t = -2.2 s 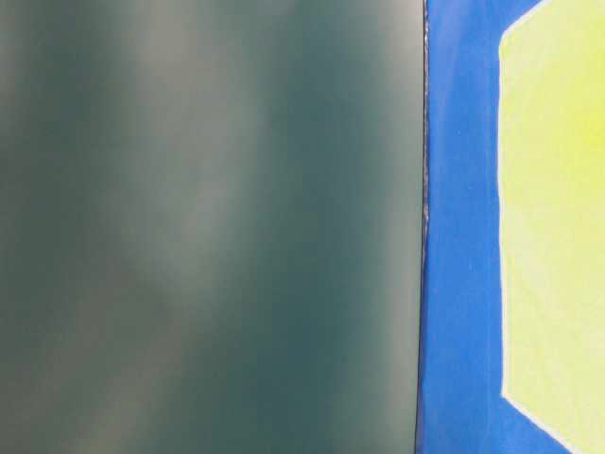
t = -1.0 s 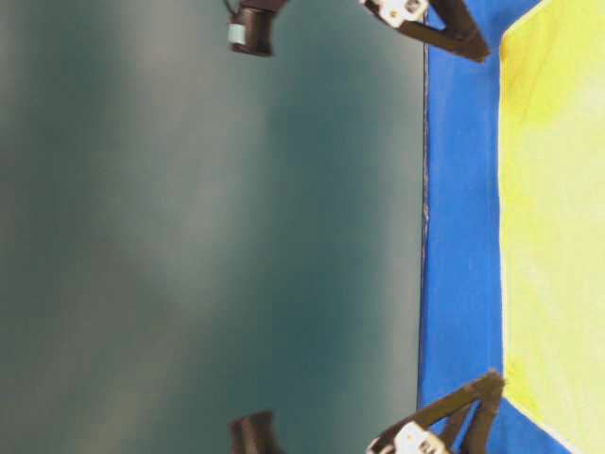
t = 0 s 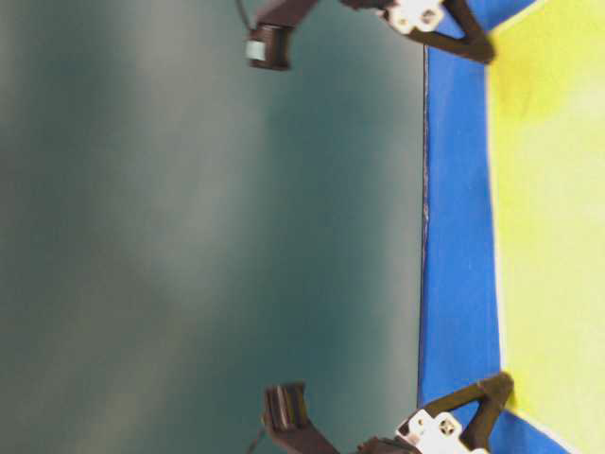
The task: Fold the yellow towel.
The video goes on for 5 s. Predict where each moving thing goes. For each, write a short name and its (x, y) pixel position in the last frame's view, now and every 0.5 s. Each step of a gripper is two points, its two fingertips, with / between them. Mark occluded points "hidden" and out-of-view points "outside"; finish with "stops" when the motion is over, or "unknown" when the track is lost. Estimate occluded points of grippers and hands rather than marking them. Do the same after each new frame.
yellow towel: (552, 216) (538, 211) (562, 205) (594, 196) (599, 194) (599, 209) (599, 215) (587, 219) (560, 223) (532, 226) (515, 194)
left gripper: (507, 376)/(511, 381) (478, 379)/(484, 386) outside outside outside outside outside (574, 431)/(582, 446) (523, 434)/(531, 446) (473, 437)/(481, 446) (443, 323)/(454, 333)
right gripper: (488, 62)/(493, 57) (453, 56)/(459, 50) outside outside outside outside outside outside outside outside outside

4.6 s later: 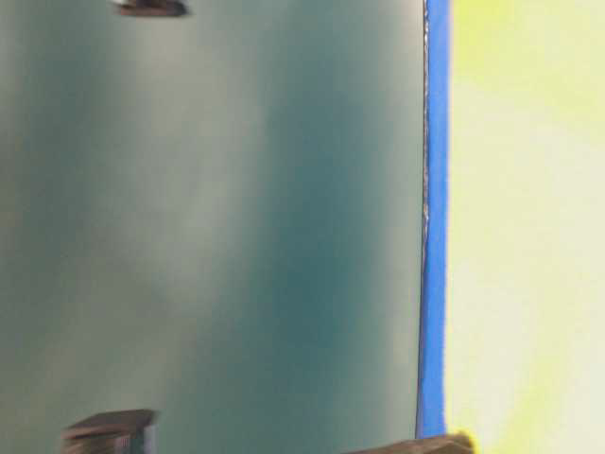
yellow towel: (527, 227) (513, 187) (499, 148) (484, 108) (507, 104) (530, 100) (537, 125) (540, 156) (546, 176) stops
left gripper: (465, 437)/(473, 446) (439, 301)/(450, 311) (414, 165)/(427, 176) (388, 30)/(405, 41) (478, 77)/(494, 79) (570, 126)/(584, 119) (597, 175)/(603, 192) (598, 228)/(603, 272) (532, 313)/(562, 352) (397, 405)/(421, 442) outside
right gripper: outside outside outside (320, 166)/(324, 160) (358, 168)/(363, 162) (398, 170)/(402, 164) (409, 190)/(414, 184) (413, 208)/(419, 202) (400, 185)/(407, 179) (306, 105)/(316, 97) (268, 40)/(281, 31)

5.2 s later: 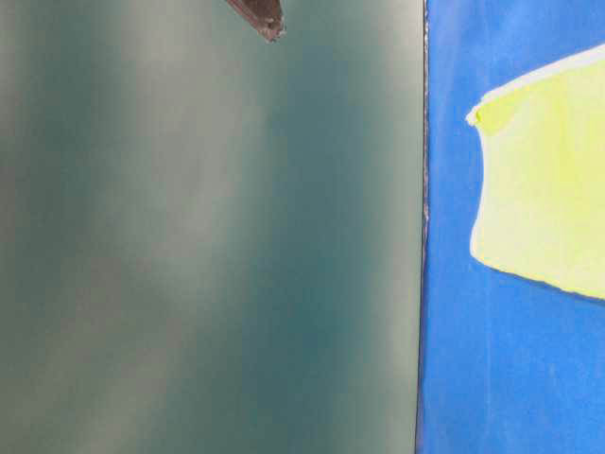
yellow towel: (546, 178) (546, 178) (546, 178) (540, 176) (533, 175) (528, 175) (523, 178) (525, 178) (569, 158) stops
left gripper: outside (337, 342)/(348, 350) (449, 258)/(458, 264) (447, 253)/(455, 259) (444, 249)/(452, 254) (445, 251)/(453, 257) (450, 263)/(460, 270) (471, 278)/(483, 287) (588, 287)/(601, 293) (601, 304)/(603, 321) (507, 348)/(522, 384)
right gripper: (270, 42)/(283, 33) (379, 109)/(386, 103) (478, 115)/(484, 107) (470, 113)/(476, 106) (461, 111)/(467, 105) (452, 106)/(458, 101) (443, 98)/(450, 92) (448, 85)/(456, 78) (590, 54)/(598, 45) (603, 47)/(603, 33) (497, 35)/(505, 20)

